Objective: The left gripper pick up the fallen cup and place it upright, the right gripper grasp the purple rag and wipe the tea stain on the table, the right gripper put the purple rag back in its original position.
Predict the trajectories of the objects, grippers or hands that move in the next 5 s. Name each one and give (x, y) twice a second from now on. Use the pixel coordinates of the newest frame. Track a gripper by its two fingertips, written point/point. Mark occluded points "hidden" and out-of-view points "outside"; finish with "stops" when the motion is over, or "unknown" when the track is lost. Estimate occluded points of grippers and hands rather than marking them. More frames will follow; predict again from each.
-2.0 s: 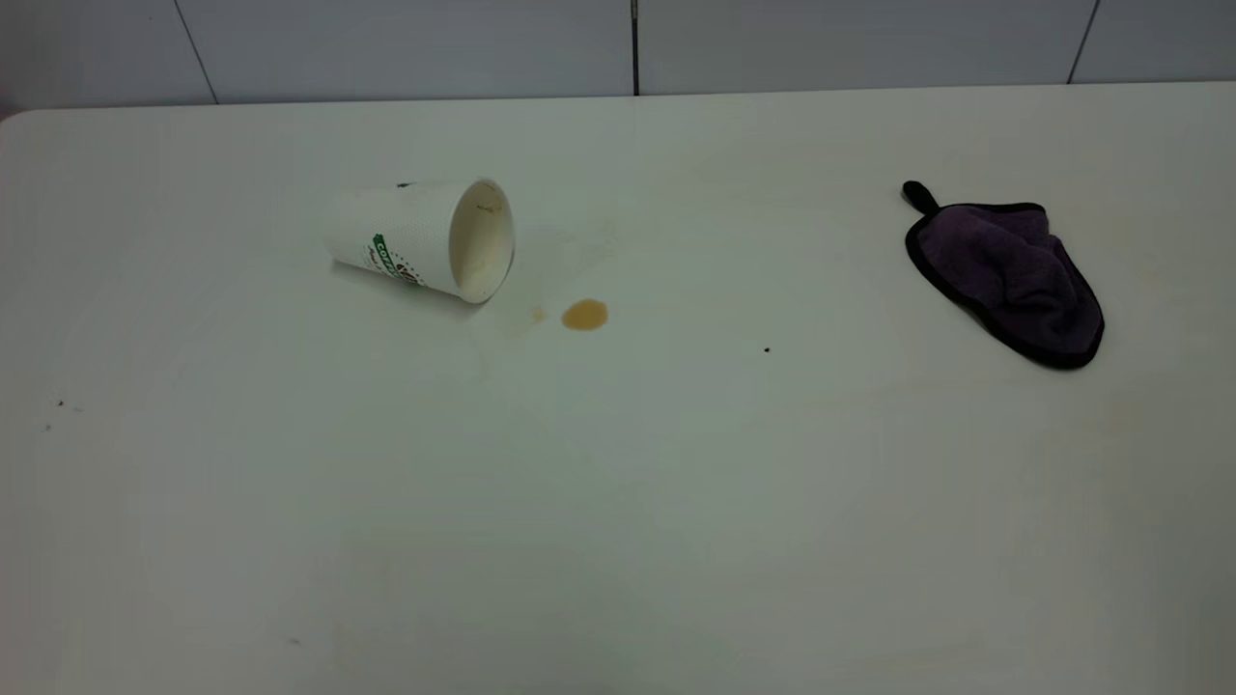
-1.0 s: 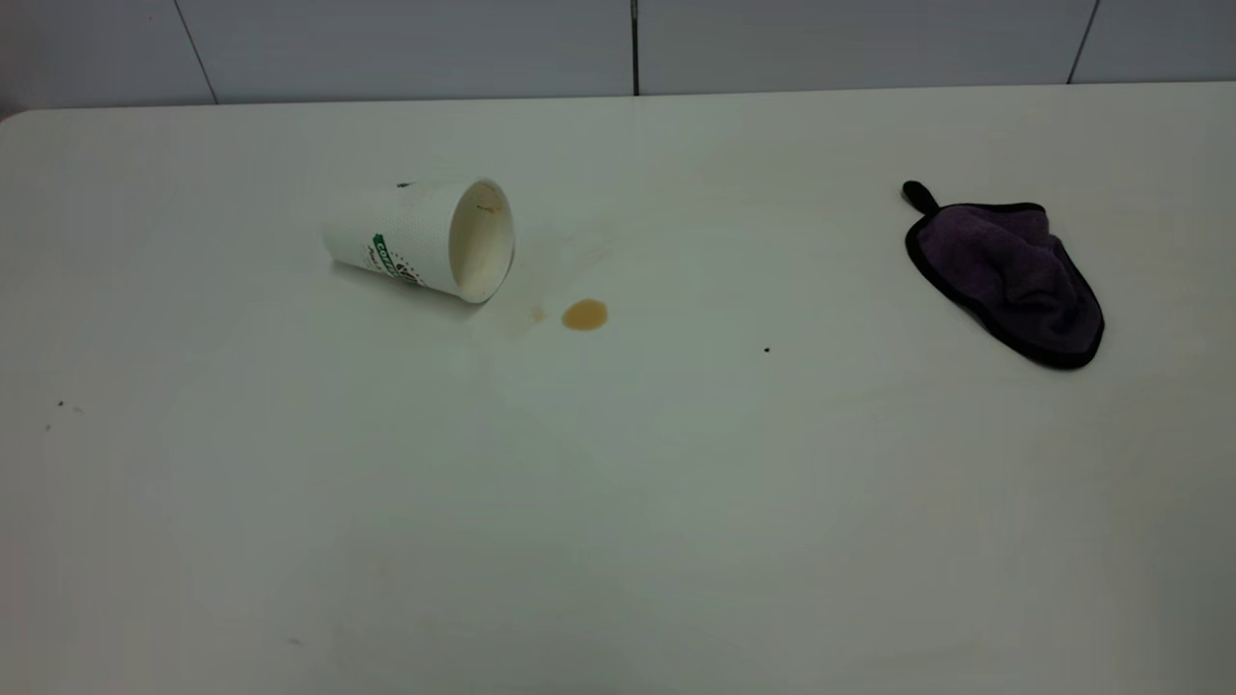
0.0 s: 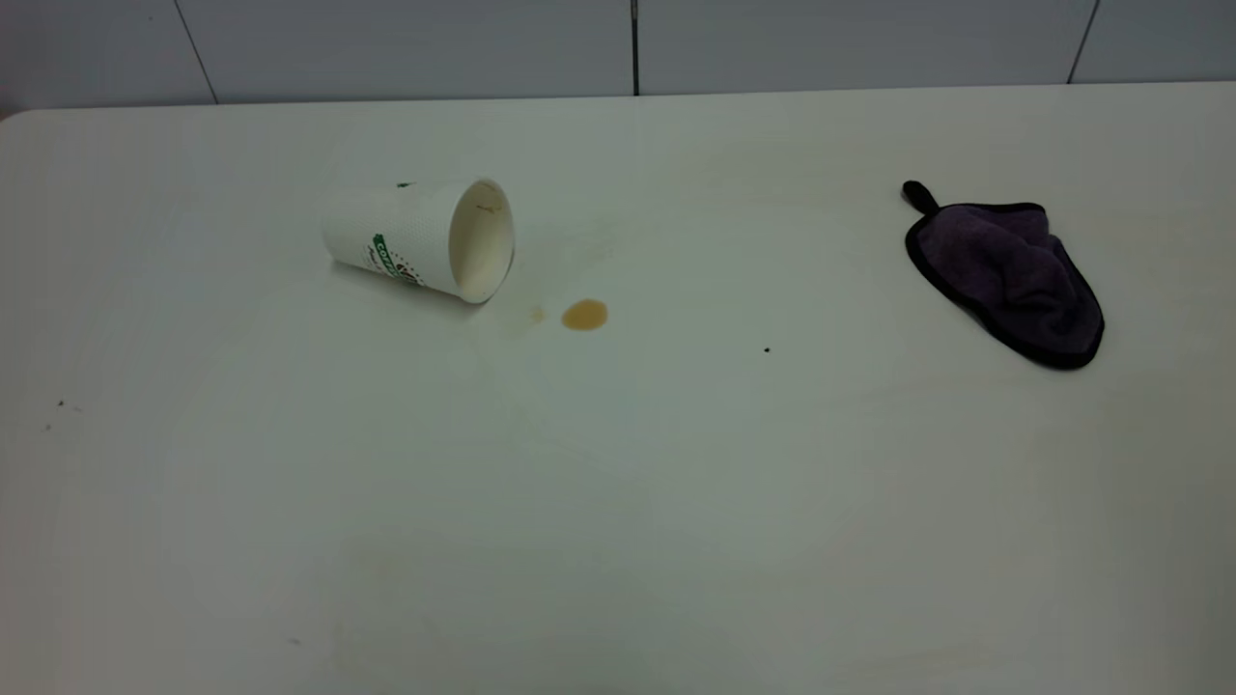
white paper cup: (421, 239) (421, 239) (421, 239) (421, 239) (421, 239) (414, 242) (407, 203) (395, 90) (366, 147) (362, 191) (373, 208)
robot's left gripper: outside outside outside (346, 67)/(434, 137) (428, 145)/(492, 207) (413, 168)/(463, 231) (378, 158)/(379, 159) (337, 4)/(337, 4) (285, 95)/(285, 95) (326, 179)/(326, 179) (319, 191)/(347, 192)

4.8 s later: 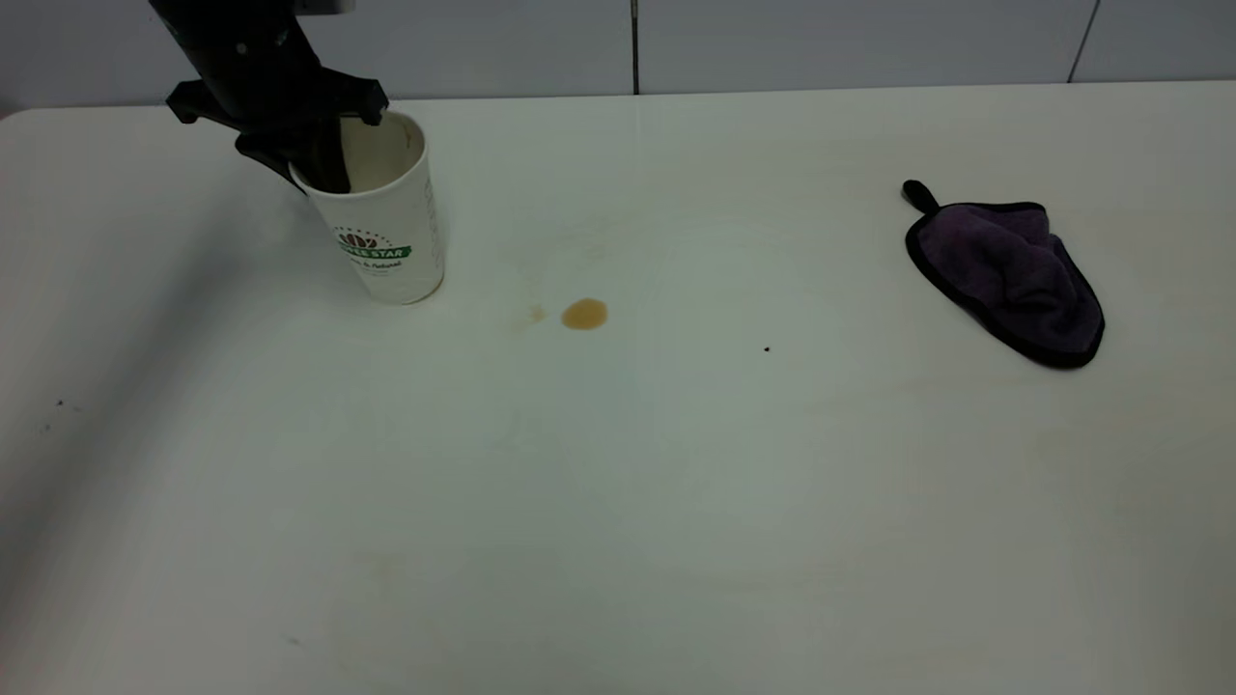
robot's left gripper: (329, 193)/(334, 193) (286, 159)/(359, 165) outside outside stops

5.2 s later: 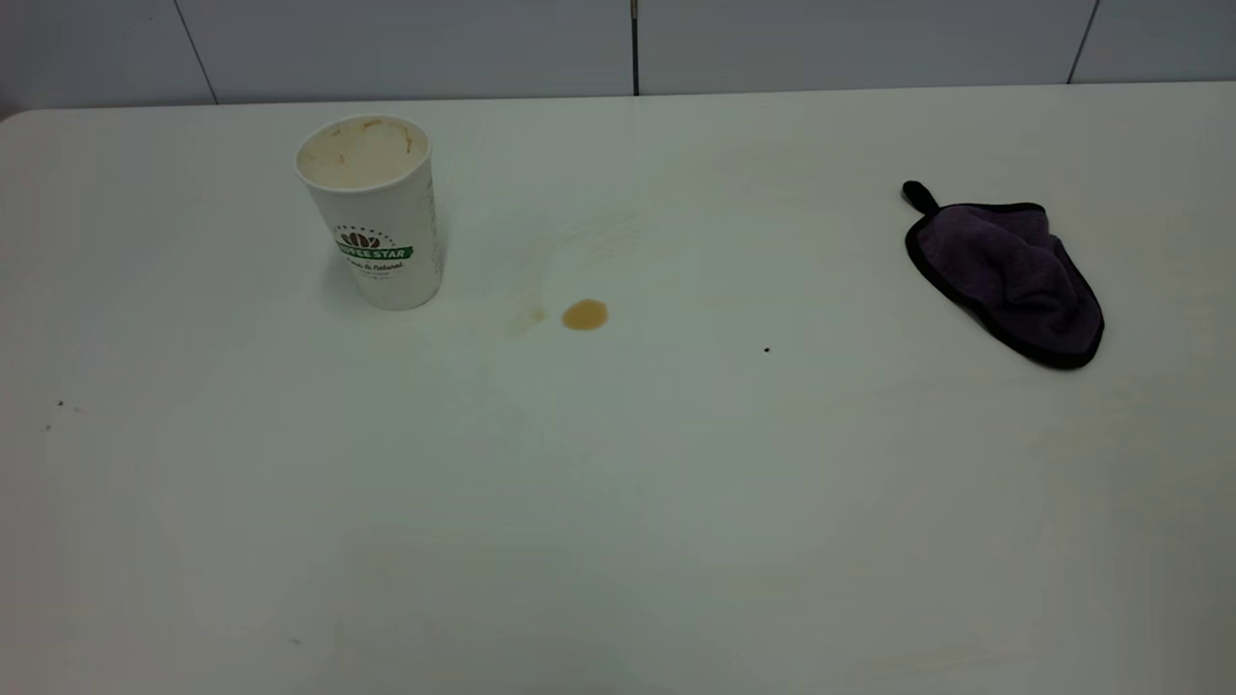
purple rag with black trim: (1006, 276) (1006, 276) (1006, 276) (1006, 276) (1006, 276) (949, 281) (861, 287) (702, 293) (585, 318) (637, 295) (861, 247)
robot's right gripper: outside outside outside (1051, 166)/(1151, 145) (982, 213)/(1067, 192) (970, 242)/(1008, 233) (811, 257)/(820, 254) (626, 270)/(634, 266) (538, 293)/(547, 290) (567, 272)/(575, 269) (835, 222)/(844, 221)

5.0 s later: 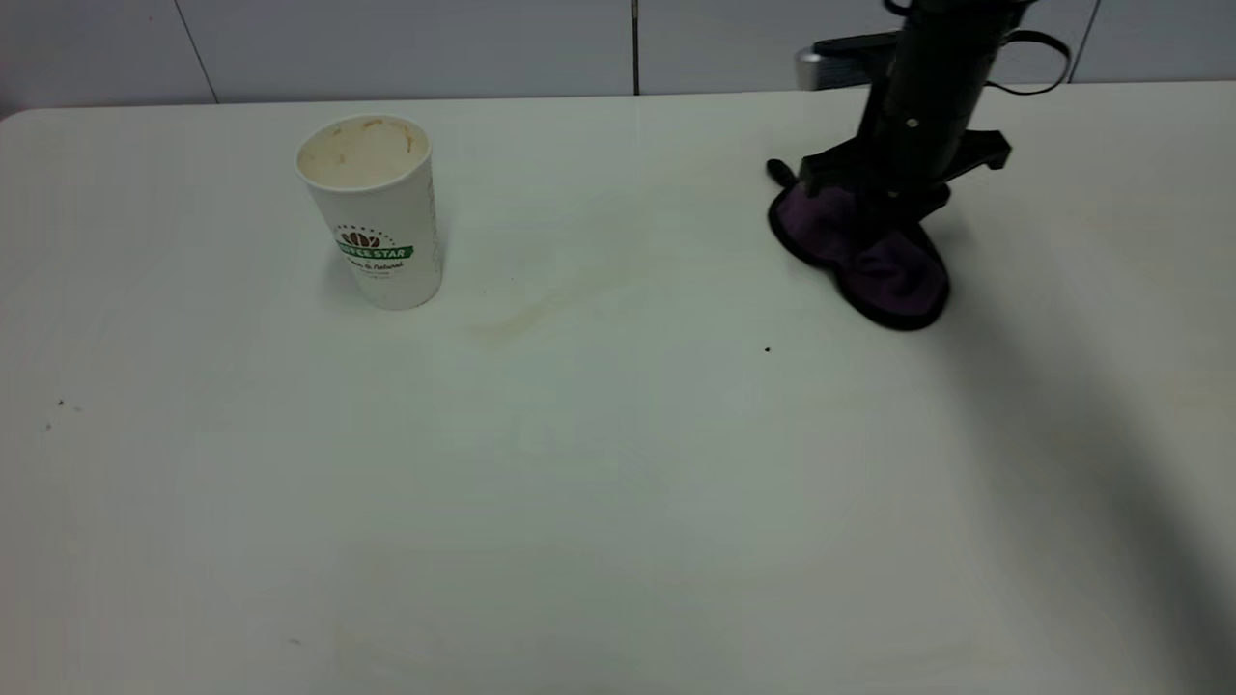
purple rag with black trim: (861, 247) (971, 251) (985, 257) stops
robot's right gripper: (835, 222)/(844, 221) (955, 221)/(970, 220) (968, 70)/(1058, 58) outside outside stops

